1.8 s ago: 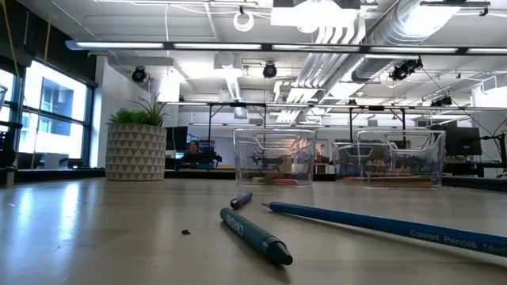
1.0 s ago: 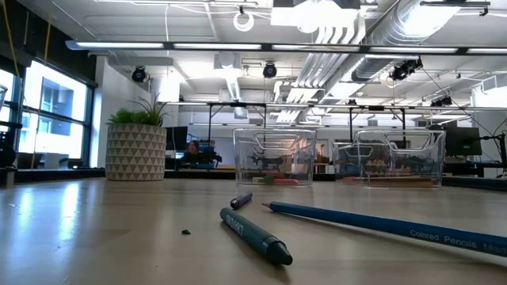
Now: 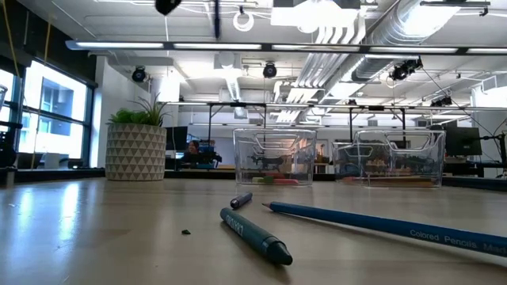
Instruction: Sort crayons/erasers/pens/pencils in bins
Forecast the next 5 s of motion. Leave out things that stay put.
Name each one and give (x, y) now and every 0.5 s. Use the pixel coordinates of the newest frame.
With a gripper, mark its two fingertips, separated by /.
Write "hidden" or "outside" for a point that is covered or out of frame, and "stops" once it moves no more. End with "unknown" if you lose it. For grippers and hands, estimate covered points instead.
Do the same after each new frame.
robot's left gripper: outside outside outside outside outside outside outside outside (9, 34)/(18, 21) (105, 50)/(112, 42) (105, 65)/(110, 62)
robot's right gripper: outside outside outside/(288, 2) outside outside/(287, 6) outside/(287, 6) (282, 1)/(286, 8) (280, 14)/(285, 21) (280, 17)/(287, 25) (277, 16)/(287, 27) (263, 42)/(279, 53)

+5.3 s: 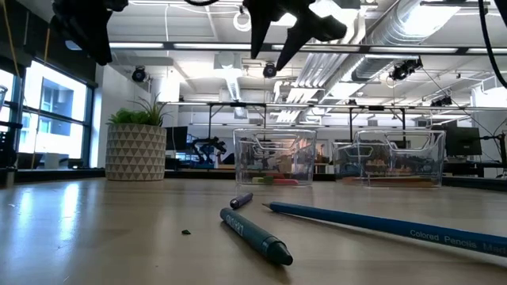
purple crayon: (242, 200) (242, 200) (242, 200) (242, 200) (242, 200) (245, 201) (248, 200) (243, 189) (239, 157) (270, 99) (329, 74)
robot's left gripper: (103, 64)/(108, 62) (104, 64)/(108, 63) (104, 64)/(108, 63) (105, 64)/(108, 62) (105, 64)/(109, 62) (105, 64)/(109, 62) (106, 64)/(109, 62) (106, 63)/(110, 62) (106, 64)/(110, 62) (106, 63)/(110, 62) (123, 56)/(128, 53)
robot's right gripper: (257, 59)/(278, 69) (255, 82)/(274, 89) (246, 116)/(266, 122) (233, 146)/(255, 151) (232, 196)/(256, 200) (237, 203)/(254, 205) (246, 203)/(249, 203) (240, 197)/(243, 197) (227, 159)/(230, 159) (267, 96)/(269, 96) (312, 75)/(314, 74)

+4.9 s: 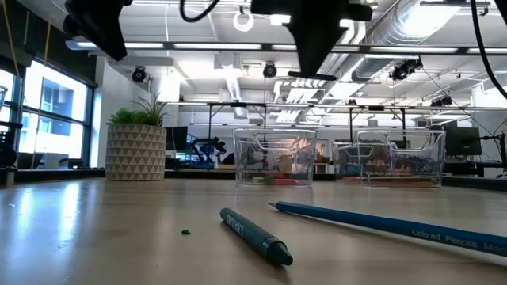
purple crayon: (312, 76) (376, 67) (440, 59) hidden hidden hidden hidden hidden hidden hidden hidden
robot's left gripper: (118, 59)/(122, 57) (151, 37)/(155, 30) (202, 3)/outside (218, 6)/outside outside outside (236, 36)/(227, 22) (228, 46)/(214, 34) (252, 59)/(232, 52) (261, 56)/(248, 50) (277, 51)/(270, 46)
robot's right gripper: (306, 78)/(308, 77) (348, 69)/(349, 69) (419, 61)/(420, 61) outside outside outside outside outside outside outside outside

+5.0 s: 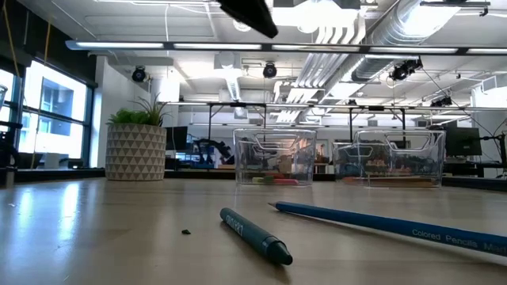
blue pencil with pink eraser cap: (394, 226) (394, 226) (394, 226) (395, 226) (397, 226) (396, 224) (391, 220) (387, 216) (385, 206) (385, 184) (405, 116)
robot's left gripper: (277, 51)/(270, 46) (309, 101)/(302, 101) (331, 145)/(323, 152) (324, 201)/(311, 215) (319, 219)/(309, 227) (311, 227)/(308, 230) (307, 229)/(307, 229) (305, 223)/(305, 223) (304, 210)/(304, 210) (307, 197)/(307, 197) (345, 158)/(345, 158)

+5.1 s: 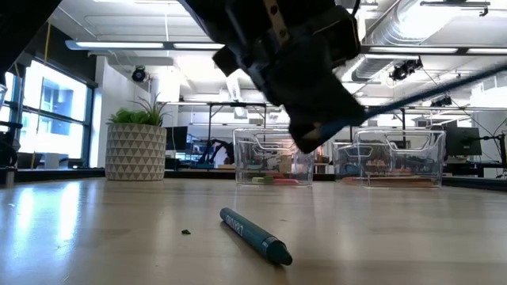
blue pencil with pink eraser cap: (410, 100) (480, 126) (440, 211) (421, 204) stops
robot's left gripper: (355, 142)/(355, 142) (386, 64)/(386, 64) (390, 26)/(390, 26) (363, 63)/(363, 63) (289, 50)/(289, 50) (223, 49)/(223, 49) (176, 50)/(176, 50) (151, 40)/(151, 40) (130, 36)/(130, 36) (127, 23)/(127, 23) (125, 25)/(125, 25)
robot's right gripper: outside outside outside outside outside outside outside/(369, 12) (370, 56)/(349, 68) (369, 108)/(345, 113) (369, 158)/(345, 160) (377, 192)/(354, 190)

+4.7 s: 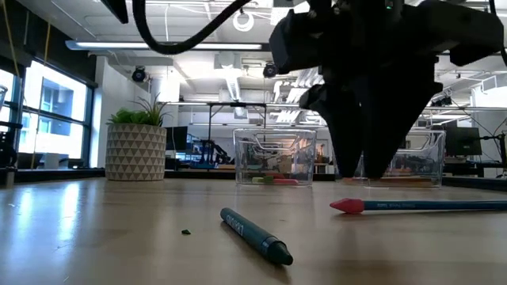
blue pencil with pink eraser cap: (423, 206) (423, 206) (404, 203) (417, 203) (386, 176) (368, 136) (354, 95) (368, 81) (376, 93) (376, 121) (383, 145)
robot's left gripper: (125, 23)/(125, 23) (126, 26)/(126, 26) (126, 27)/(126, 27) (126, 27)/(126, 27) (126, 27)/(126, 27) (126, 27)/(126, 27) (127, 27)/(127, 27) (134, 25)/(134, 25) (158, 17)/(158, 17) (182, 14)/(182, 14) (192, 36)/(192, 36)
robot's right gripper: (371, 174)/(348, 174) (385, 212)/(361, 207) (367, 215)/(361, 213) (360, 213)/(360, 213) (325, 178)/(325, 178) (299, 123)/(299, 123) (313, 98)/(313, 98) (334, 76)/(334, 76) (354, 77)/(354, 77) (355, 110)/(355, 110) (366, 137)/(366, 137)

